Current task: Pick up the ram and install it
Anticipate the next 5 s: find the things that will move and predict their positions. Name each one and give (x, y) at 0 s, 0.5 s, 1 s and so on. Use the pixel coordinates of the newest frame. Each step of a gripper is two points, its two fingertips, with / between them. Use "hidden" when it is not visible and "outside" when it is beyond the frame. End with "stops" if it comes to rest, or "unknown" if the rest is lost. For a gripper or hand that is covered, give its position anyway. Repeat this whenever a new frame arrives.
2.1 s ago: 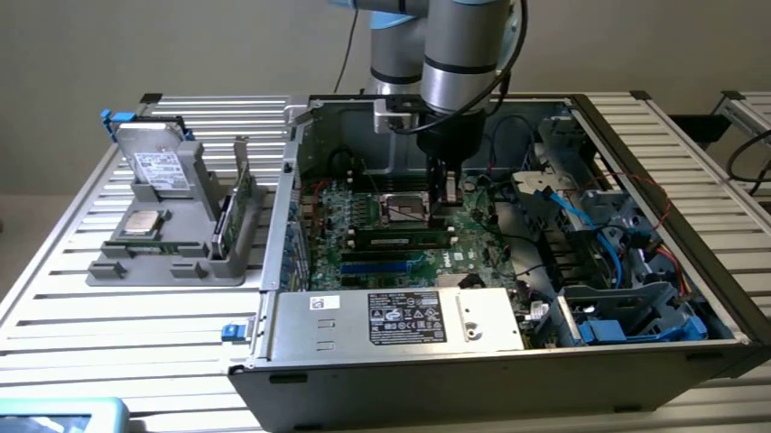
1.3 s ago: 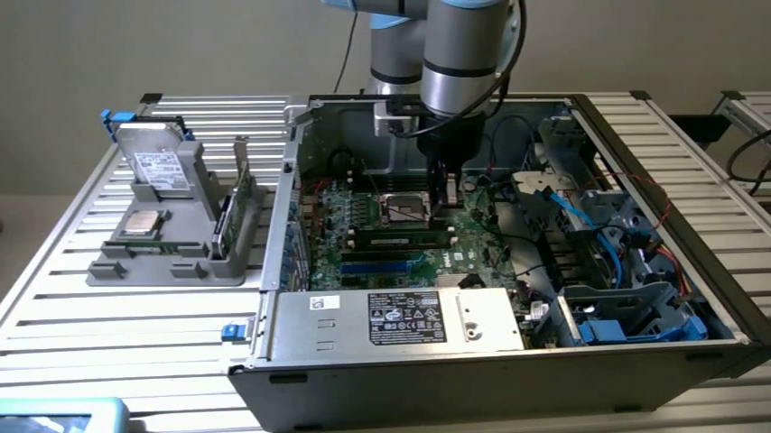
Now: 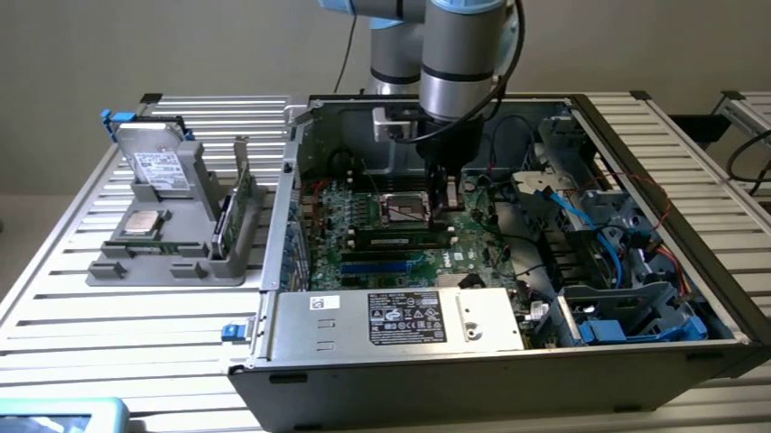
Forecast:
gripper: (436, 230)/(436, 230) (436, 231)/(436, 231) (435, 232)/(436, 232) (435, 233)/(435, 233) (435, 233)/(435, 234) (431, 226)/(431, 226) (419, 223)/(419, 223) (403, 224)/(403, 224) (387, 225)/(387, 225) (381, 228)/(381, 228) (378, 230)/(378, 230)

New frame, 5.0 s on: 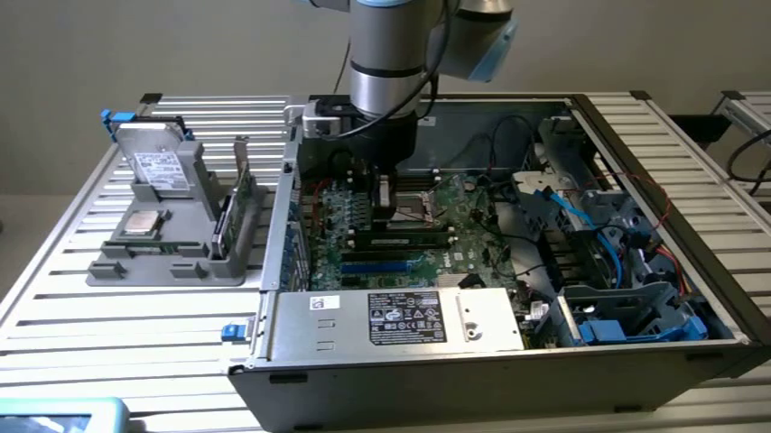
gripper: (378, 230)/(378, 230) (376, 231)/(376, 231) (376, 231)/(376, 231) (377, 232)/(377, 232) (378, 232)/(378, 232) (381, 232)/(381, 233) (382, 233)/(382, 234) (382, 234)/(382, 234) (383, 235)/(383, 235) (386, 234)/(386, 234) (397, 232)/(397, 232)

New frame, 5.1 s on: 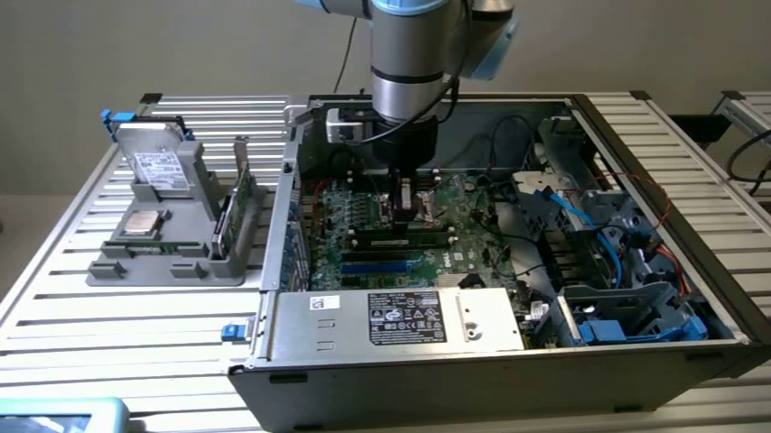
gripper: (400, 231)/(400, 231) (411, 226)/(411, 226) stops

